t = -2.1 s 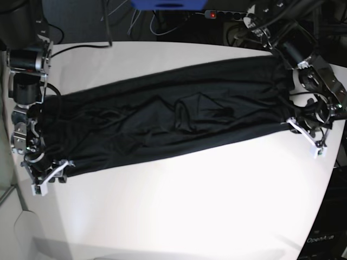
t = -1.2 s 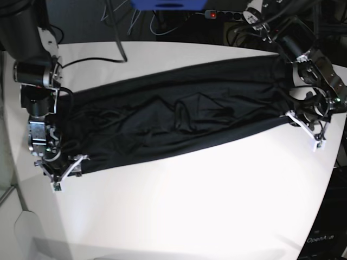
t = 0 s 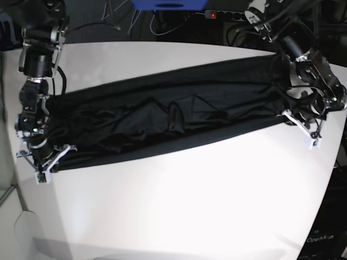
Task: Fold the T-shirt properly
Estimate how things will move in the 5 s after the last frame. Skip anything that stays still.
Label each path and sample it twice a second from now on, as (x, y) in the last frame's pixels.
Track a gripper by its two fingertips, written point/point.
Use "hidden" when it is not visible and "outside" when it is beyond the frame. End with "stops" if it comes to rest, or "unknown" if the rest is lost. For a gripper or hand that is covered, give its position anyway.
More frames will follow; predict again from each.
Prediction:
black T-shirt: (164, 111) (164, 108) (163, 103) (163, 99) (162, 97) (162, 97) (162, 98) (161, 98) (160, 101) (158, 105) (160, 111)
robot's left gripper: (287, 120)/(286, 120) (292, 118)/(291, 118) (290, 109)/(289, 109) (290, 101)/(289, 101) (282, 102)/(281, 102) (283, 102)/(282, 102) (283, 103)/(282, 102) (281, 103)/(280, 102) (280, 103)/(279, 102) (277, 103)/(276, 103) (277, 108)/(276, 108)
robot's right gripper: (59, 172)/(57, 173) (50, 163)/(48, 163) (43, 148)/(42, 148) (46, 140)/(45, 140) (47, 134)/(46, 134) (44, 135)/(38, 134) (42, 143)/(37, 141) (76, 135)/(70, 135) (112, 111)/(106, 112) (138, 110)/(133, 113) (136, 130)/(131, 131)

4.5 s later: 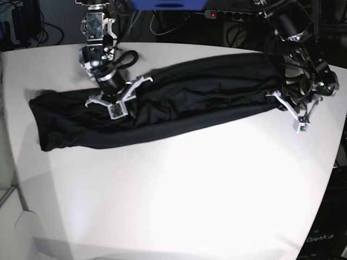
black T-shirt: (158, 105) (160, 111) (162, 115) stops
robot's left gripper: (277, 103)/(276, 103) (277, 108)/(276, 108) (292, 98)/(291, 98) (299, 97)/(298, 97) (299, 100)/(298, 100) (301, 100)/(287, 99) (300, 98)/(280, 99) (304, 75)/(286, 80) (298, 80)/(282, 85) (292, 80)/(278, 85) (287, 82)/(272, 86)
robot's right gripper: (138, 110)/(133, 113) (136, 130)/(131, 131) (136, 129)/(130, 130) stops

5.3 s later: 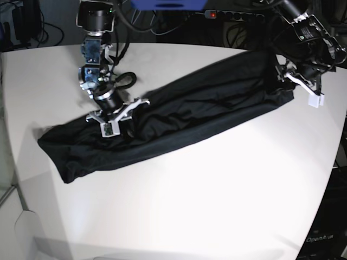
black T-shirt: (164, 115) (163, 115) (163, 115) (165, 113) (166, 128) (152, 131) (143, 132) (138, 133) (137, 133) stops
robot's left gripper: (280, 84)/(266, 88) (272, 86)/(260, 91) (258, 83)/(257, 83) (269, 87)/(268, 87) (280, 124)/(279, 124) (237, 136)/(236, 136) (204, 143)/(203, 143) (174, 146)/(173, 146) (169, 152)/(167, 152) (161, 154)/(159, 154) (163, 154)/(156, 154)
robot's right gripper: (135, 127)/(130, 129) (135, 127)/(130, 129) (135, 127)/(129, 128) (136, 127)/(131, 128) (139, 123)/(134, 124) (151, 121)/(145, 122) stops

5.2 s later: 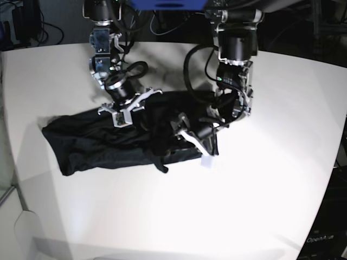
black T-shirt: (134, 133) (134, 133) (133, 133) (130, 131) (126, 130) (122, 128) (116, 125) (110, 121) stops
robot's left gripper: (162, 151)/(155, 151) (189, 145)/(183, 146) (197, 136)/(192, 136) (199, 134)/(193, 136) (167, 136)/(161, 137) (172, 152)/(167, 151) (186, 155)/(184, 155) (186, 142)/(184, 143) (183, 143)/(182, 144) (177, 134)/(176, 136) (178, 140)/(177, 143)
robot's right gripper: (149, 118)/(144, 120) (147, 119)/(142, 120) (144, 118)/(139, 120) (137, 118)/(131, 119) (137, 118)/(131, 119) (137, 119)/(131, 120) (122, 114)/(116, 115) (116, 115)/(110, 116) (99, 127)/(90, 127) (87, 129)/(78, 129) (87, 129)/(78, 129)

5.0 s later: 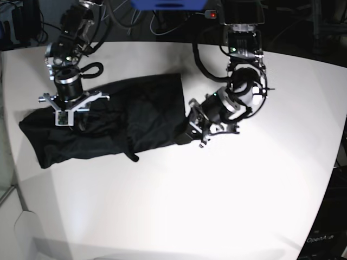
robot's left gripper: (178, 140)/(177, 143) (184, 131)/(182, 134) (177, 128)/(175, 131) (161, 122)/(155, 131) (156, 107)/(151, 117) (156, 107)/(152, 116) (137, 111)/(135, 113) (113, 107)/(111, 108) (134, 121)/(132, 123) (114, 110)/(112, 112) (120, 109)/(107, 115)

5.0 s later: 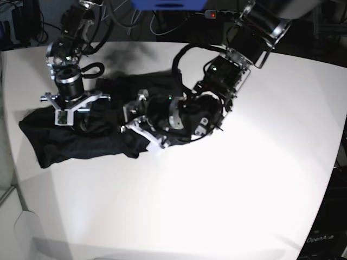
black T-shirt: (110, 120) (110, 120) (110, 120) (110, 120) (110, 120) (112, 122) (112, 122) (130, 119) (157, 115) (181, 113) (181, 113)
robot's left gripper: (120, 109)/(107, 115) (139, 121)/(138, 123) (138, 112)/(138, 112) (152, 111)/(151, 111) (154, 110)/(154, 110) (156, 124)/(156, 124) (162, 124)/(161, 124) (187, 115)/(187, 115) (216, 111)/(216, 111) (240, 110)/(240, 110) (242, 110)/(242, 110)
robot's right gripper: (89, 129)/(80, 129) (89, 129)/(80, 129) (89, 129)/(80, 129) (88, 131)/(79, 130) (88, 131)/(79, 131) (87, 131)/(78, 131) (87, 132)/(78, 132) (86, 135)/(77, 135) (83, 130)/(72, 131) (90, 125)/(77, 130) (86, 127)/(71, 136)

